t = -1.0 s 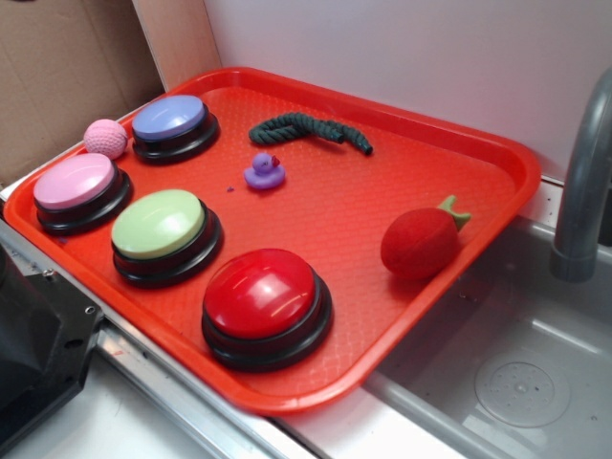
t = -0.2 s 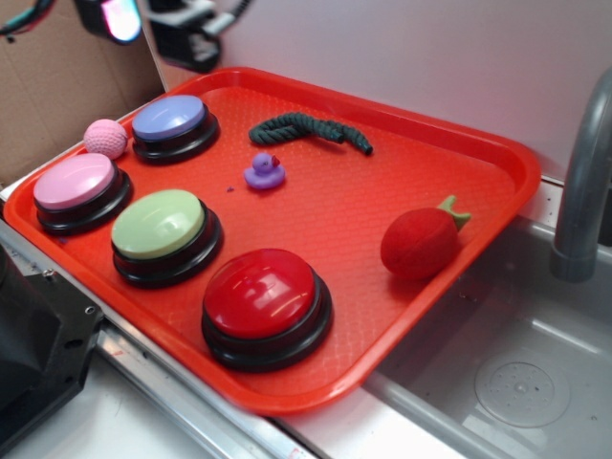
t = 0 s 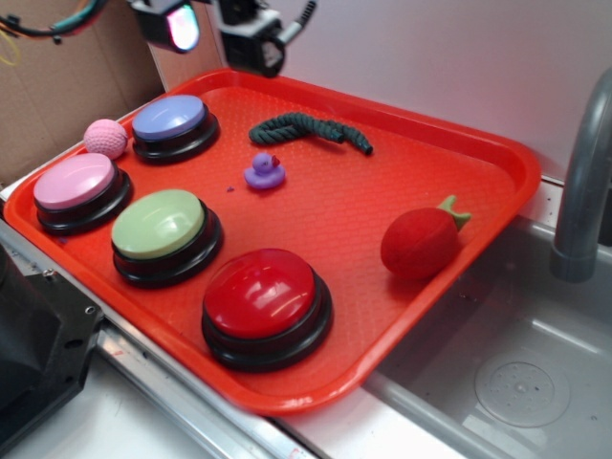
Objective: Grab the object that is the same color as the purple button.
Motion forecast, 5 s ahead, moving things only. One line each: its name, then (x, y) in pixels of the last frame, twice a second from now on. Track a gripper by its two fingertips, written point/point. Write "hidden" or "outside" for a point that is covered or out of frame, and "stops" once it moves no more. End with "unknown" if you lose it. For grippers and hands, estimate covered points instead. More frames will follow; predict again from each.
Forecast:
purple rubber duck: (265, 173) (265, 173) (274, 174) (303, 146) (309, 141) (309, 141) (309, 141) (303, 144) (263, 131) (193, 81) (123, 32)
robot's right gripper: (185, 57)/(252, 74) (196, 131)/(255, 141) (225, 170)/(278, 183) (261, 188)/(311, 210) (265, 136)/(318, 154) (296, 121)/(349, 134) (305, 149)/(355, 166) (310, 155)/(347, 169) (267, 143)/(303, 155) (181, 95)/(222, 110) (118, 36)/(160, 48)

